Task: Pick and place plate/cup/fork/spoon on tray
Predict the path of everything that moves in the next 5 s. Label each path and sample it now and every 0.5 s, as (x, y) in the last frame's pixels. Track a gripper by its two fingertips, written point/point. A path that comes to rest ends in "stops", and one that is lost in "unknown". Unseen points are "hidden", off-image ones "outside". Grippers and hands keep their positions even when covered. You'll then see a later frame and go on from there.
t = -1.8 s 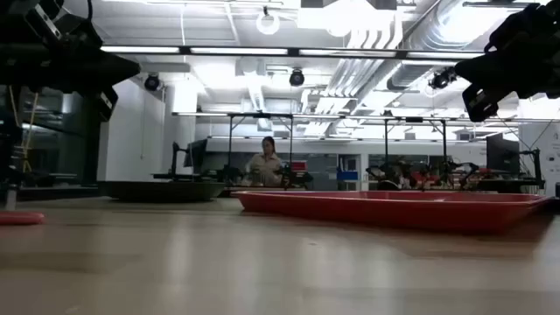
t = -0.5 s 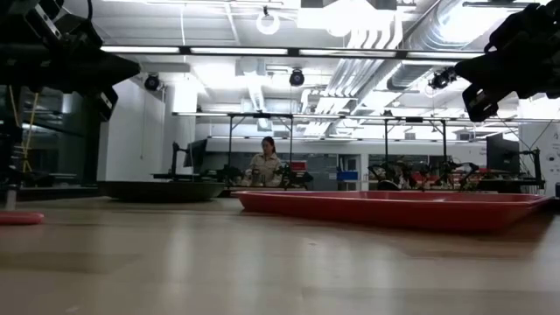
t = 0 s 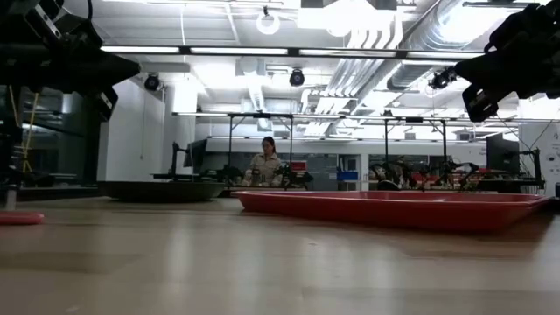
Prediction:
dark round plate: (162, 191) (162, 191) (162, 191) (162, 191) (162, 191) (162, 191) (162, 191) (162, 191) (179, 176) (260, 145) (348, 141)
robot's left gripper: (139, 69)/(138, 69) (139, 69)/(138, 69) (148, 42)/(147, 42) (154, 11)/(151, 3) (81, 24)/outside (119, 113)/(114, 108) (142, 169)/(148, 169) (154, 192)/(157, 196) (165, 183)/(165, 183) (252, 86)/(252, 86) (355, 128)/(355, 128)

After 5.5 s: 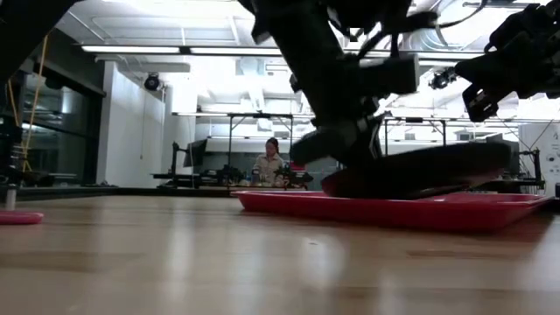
dark round plate: (417, 171) (408, 182) (402, 191) stops
robot's left gripper: (382, 182)/(382, 182) (373, 183)/(373, 186) (389, 172)/(387, 182) (307, 92)/(307, 89) outside outside outside outside outside stops
robot's right gripper: (458, 69)/(458, 69) (458, 69)/(458, 69) (458, 69)/(458, 69) (458, 71)/(458, 71) (455, 59)/(455, 60) outside outside outside outside outside outside

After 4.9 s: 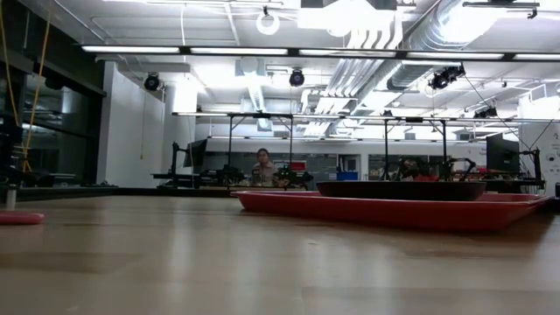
dark round plate: (402, 191) (402, 191) (402, 191) (402, 191) (402, 191) (402, 191) (430, 191) (442, 191) stops
amber faceted cup: hidden hidden hidden (387, 44) (347, 133) (338, 147) (354, 147) (374, 152) (381, 158) stops
robot's right gripper: outside outside outside (410, 37)/(410, 37) (361, 118)/(361, 118) (351, 131)/(351, 131) (371, 134)/(371, 134) (388, 136)/(388, 136) (394, 148)/(394, 148) (391, 149)/(395, 150) (381, 126)/(396, 130)

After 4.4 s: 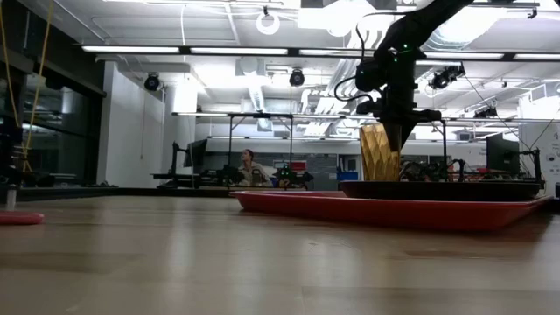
fork with pink handle: (12, 218) (12, 218) (12, 218) (12, 218) (12, 218) (12, 218) (12, 218) (48, 158) (129, 36) hidden (244, 5)
robot's left gripper: outside outside outside outside (20, 135)/(15, 115) outside outside outside (146, 40)/(148, 35) outside outside
robot's right gripper: (392, 150)/(395, 150) (381, 131)/(395, 135) (379, 68)/(391, 78) (374, 15)/(386, 31) (381, 15)/(395, 31) (396, 25)/(409, 38) (398, 27)/(410, 39) (397, 27)/(410, 39) (392, 22)/(404, 35) outside outside

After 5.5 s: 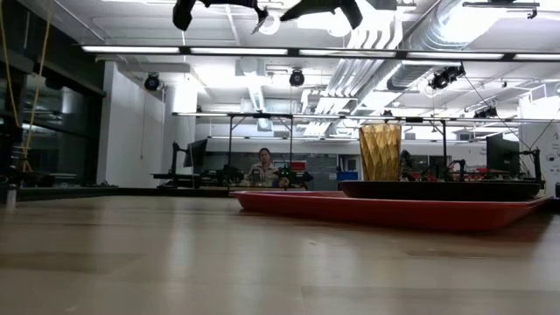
fork with pink handle: (261, 14) (266, 10) (269, 9) (276, 10) (291, 12) (329, 38) (331, 39) (335, 42) (353, 45) (383, 55) (392, 68)
robot's left gripper: (254, 0)/outside outside outside outside outside outside outside outside outside (271, 27)/outside (294, 70)/(293, 35)
robot's right gripper: outside/(280, 20) (264, 6)/(279, 26) (270, 15)/(271, 17) (291, 20)/(291, 20) (300, 31)/(300, 31) (346, 58)/(346, 58) (346, 58)/(346, 58) (354, 60)/(354, 60) (369, 56)/(369, 56) (431, 83)/(431, 83) (422, 89)/(422, 89)

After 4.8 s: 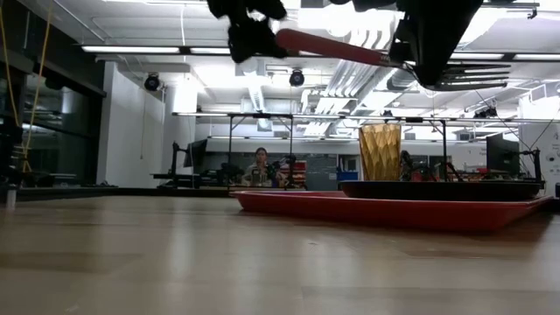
fork with pink handle: (394, 61) (389, 77) (374, 73) (370, 73) (314, 116) (282, 101) hidden hidden hidden (296, 3) hidden
robot's left gripper: (284, 55)/(283, 21) (294, 63)/(290, 25) (281, 77)/(276, 42) (284, 62)/(283, 54) (241, 96)/(240, 94) (222, 93)/(221, 91) (239, 2)/outside outside outside (271, 3)/outside (263, 13)/outside
robot's right gripper: (427, 86)/(427, 86) (425, 98)/(425, 98) (408, 96)/(408, 96) (402, 98)/(402, 98) (420, 96)/(419, 101) (426, 54)/(427, 71) (466, 47)/(469, 63) outside/(338, 24) outside/(314, 14) outside/(313, 11) outside

